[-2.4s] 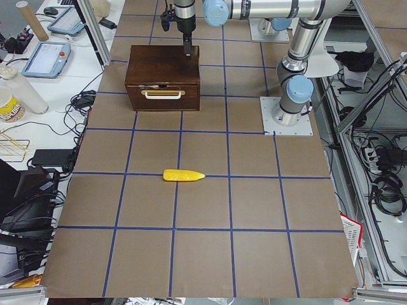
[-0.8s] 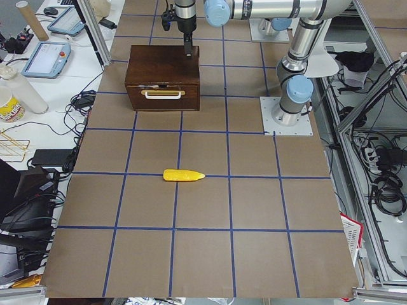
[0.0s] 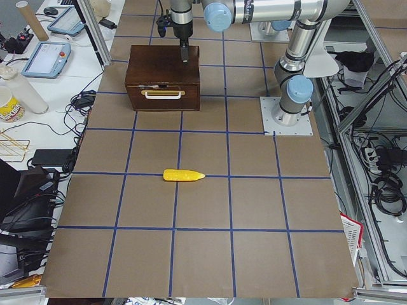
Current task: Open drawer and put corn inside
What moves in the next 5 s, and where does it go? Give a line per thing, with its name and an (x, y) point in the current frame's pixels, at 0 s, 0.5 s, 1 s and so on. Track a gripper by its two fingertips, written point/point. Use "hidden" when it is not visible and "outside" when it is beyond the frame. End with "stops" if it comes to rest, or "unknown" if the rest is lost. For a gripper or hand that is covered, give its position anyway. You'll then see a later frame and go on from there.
robot's left gripper: (186, 65)/(185, 52) (177, 83)/(176, 68) (170, 98)/(170, 81) (163, 106)/(164, 89) (161, 108)/(162, 91) (162, 110)/(164, 93) (163, 112)/(165, 95) (163, 113)/(165, 96) (163, 114)/(164, 97) (162, 116)/(164, 99) (161, 118)/(163, 100)

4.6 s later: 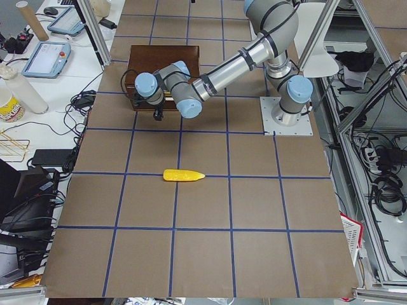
wooden drawer with white handle: (163, 93) (163, 94) (163, 96) (163, 98) (163, 100) (163, 102) (163, 103) (162, 105) (162, 108) stops
robot's left gripper: (162, 116)/(164, 99) (160, 118)/(162, 101) (159, 120)/(161, 102) (159, 123)/(161, 106) (158, 126)/(161, 108) (156, 129)/(160, 111) (156, 131)/(160, 113) (155, 135)/(160, 117) (155, 138)/(160, 121) (154, 140)/(160, 123) (155, 144)/(161, 127)

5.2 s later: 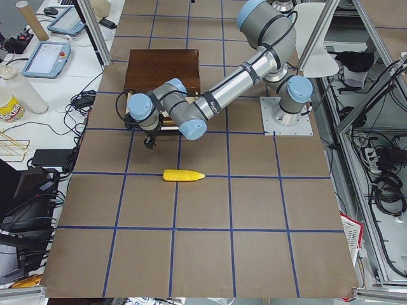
yellow corn cob: (182, 175) (182, 175) (182, 175) (182, 175) (182, 175) (182, 175) (173, 166) (169, 147) (165, 127) (162, 106) (163, 104)
robot's left gripper: (154, 144)/(161, 127) (154, 146)/(161, 128) (163, 167)/(167, 148) (172, 176)/(173, 157) (176, 181)/(177, 164) (177, 179)/(177, 170) (167, 169)/(168, 164) (156, 142)/(157, 137) (153, 115)/(154, 110) (153, 103)/(153, 98) (158, 109)/(158, 104)

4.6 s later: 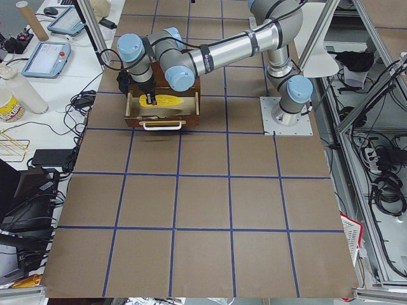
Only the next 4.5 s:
robot's left gripper: (155, 104)/(154, 99) (159, 109)/(158, 105) (161, 110)/(161, 105) (161, 112)/(159, 96) (159, 103)/(158, 86) (160, 77)/(161, 62) (168, 58)/(169, 44) (176, 54)/(178, 41) (185, 56)/(186, 43) (188, 55)/(189, 42)

